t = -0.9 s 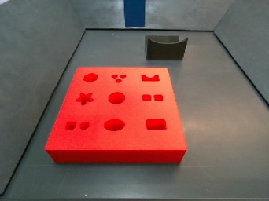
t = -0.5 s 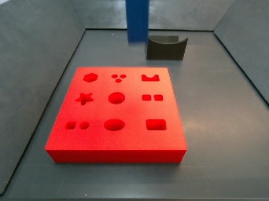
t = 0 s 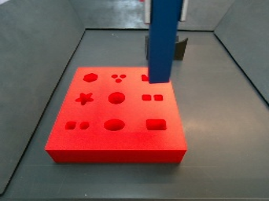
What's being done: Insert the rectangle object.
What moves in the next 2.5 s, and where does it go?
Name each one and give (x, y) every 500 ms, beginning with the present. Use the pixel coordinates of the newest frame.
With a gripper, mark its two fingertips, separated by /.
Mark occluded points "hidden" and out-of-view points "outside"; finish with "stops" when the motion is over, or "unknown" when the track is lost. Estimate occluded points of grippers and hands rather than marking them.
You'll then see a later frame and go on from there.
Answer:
blue rectangular block: (163, 34) (182, 62) (171, 79) (163, 88) (161, 96) (159, 102)
robot gripper: (148, 23)/(182, 21) (166, 66)/(200, 63) (156, 84)/(188, 82) (150, 93)/(179, 91) (148, 100)/(176, 98) (147, 106)/(172, 104)

